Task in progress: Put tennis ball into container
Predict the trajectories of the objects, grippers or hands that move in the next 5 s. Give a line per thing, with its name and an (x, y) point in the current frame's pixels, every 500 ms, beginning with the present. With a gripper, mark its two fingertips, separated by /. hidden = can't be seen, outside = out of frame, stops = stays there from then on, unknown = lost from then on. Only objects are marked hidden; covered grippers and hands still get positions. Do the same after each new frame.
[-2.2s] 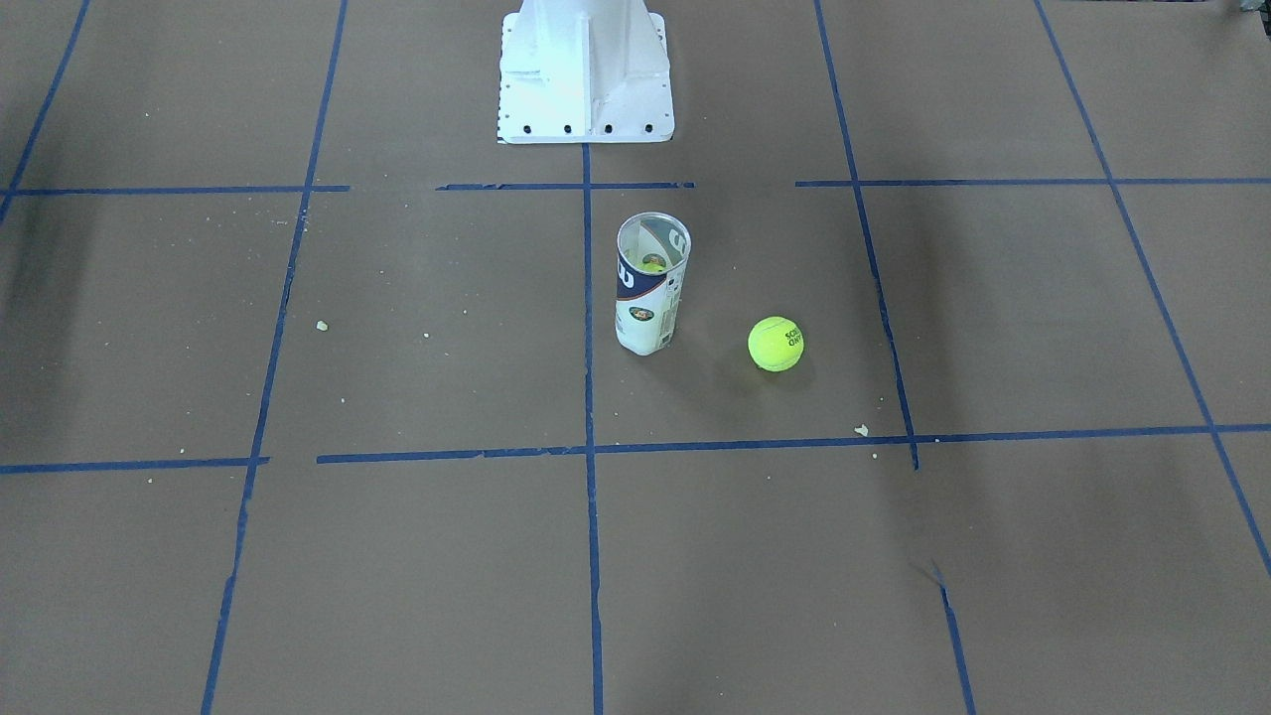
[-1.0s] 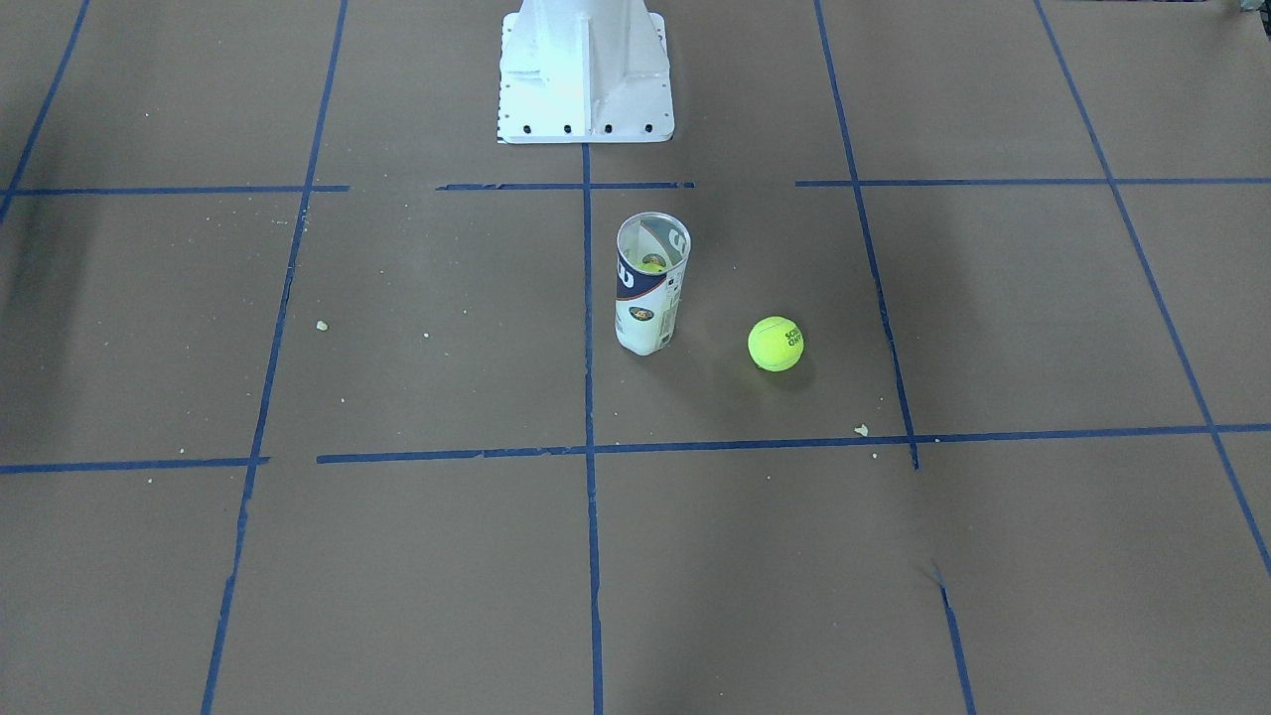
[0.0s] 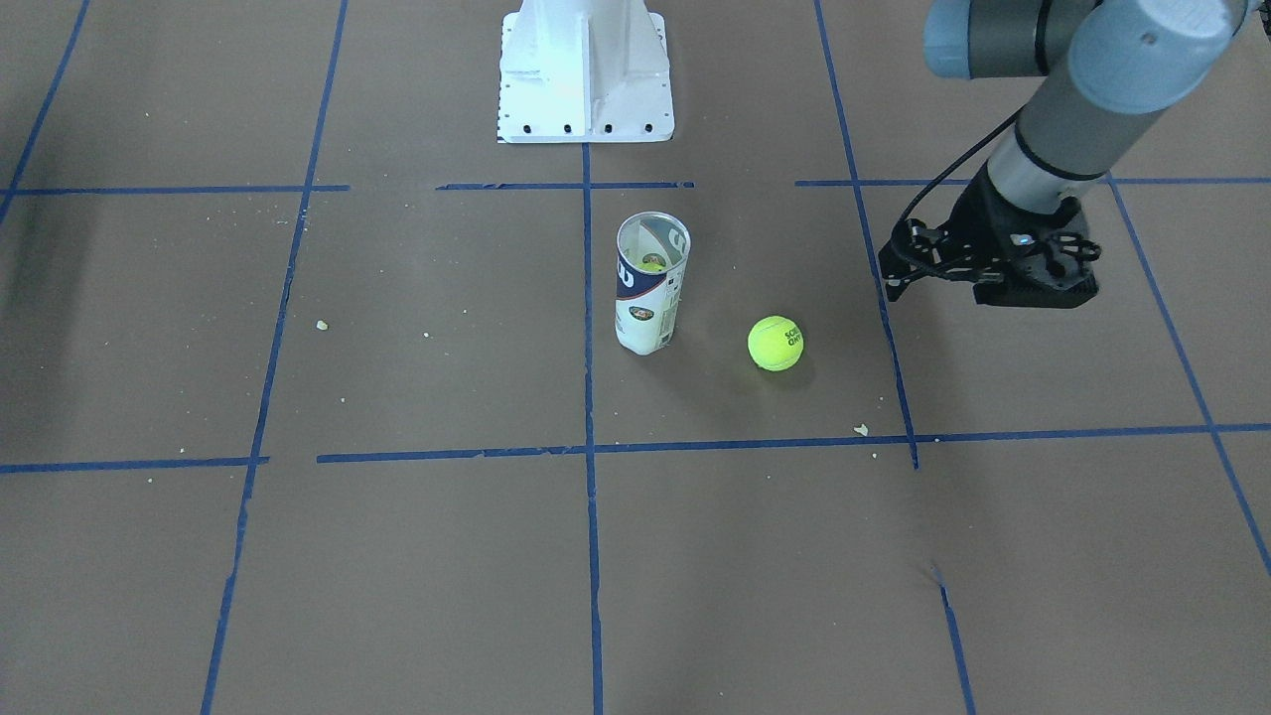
yellow tennis ball: (776, 344) (776, 344) (776, 344) (776, 344) (780, 343) (790, 340) (791, 327) (738, 252) (686, 178) (675, 190) (669, 212)
robot's left gripper: (950, 313)/(871, 312) (877, 332)/(806, 335) (832, 337)/(765, 342) (820, 345)/(755, 349) (807, 346)/(743, 350) (792, 351)/(747, 354) (853, 312)/(800, 316) (863, 197)/(801, 205) (711, 172)/(651, 184) (678, 209)/(621, 222) (686, 229)/(631, 240)

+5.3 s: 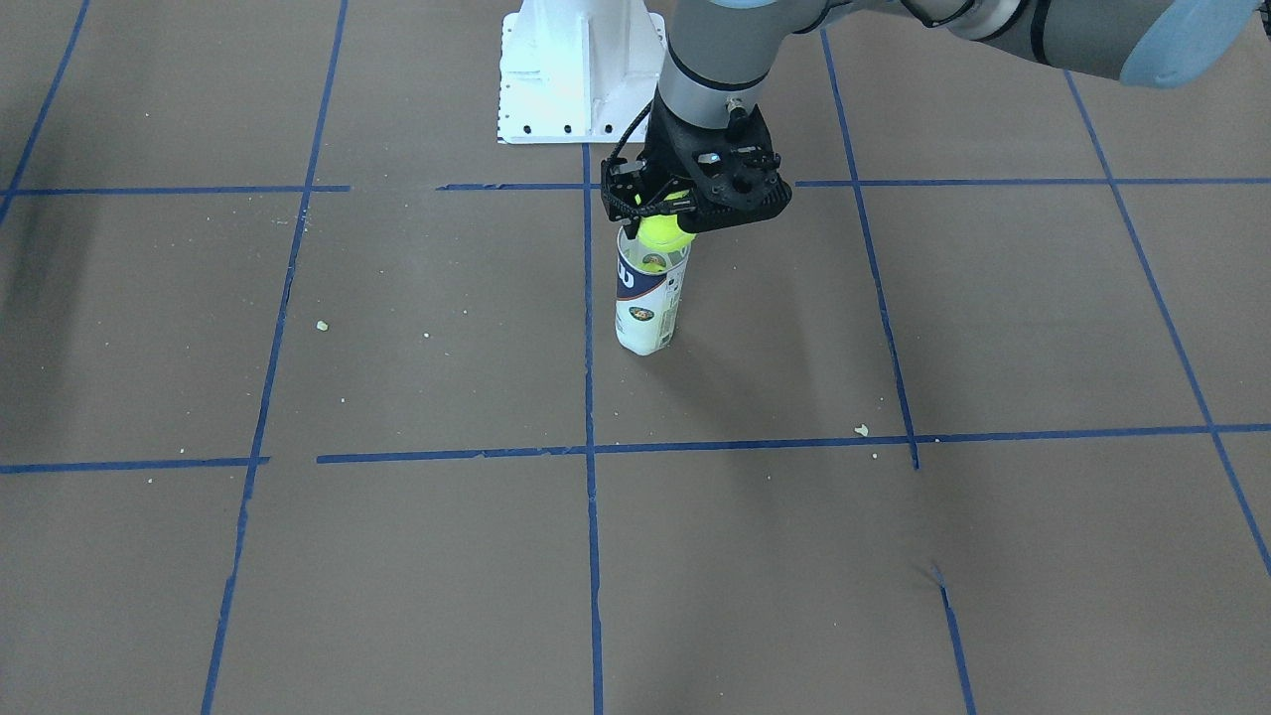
yellow tennis ball: (665, 224) (661, 239) (656, 253) stops
robot's left gripper: (688, 230)/(628, 242) (696, 221)/(615, 236) (726, 223)/(643, 227) (900, 290)/(811, 281) (1176, 320)/(1084, 308) outside outside outside outside outside outside

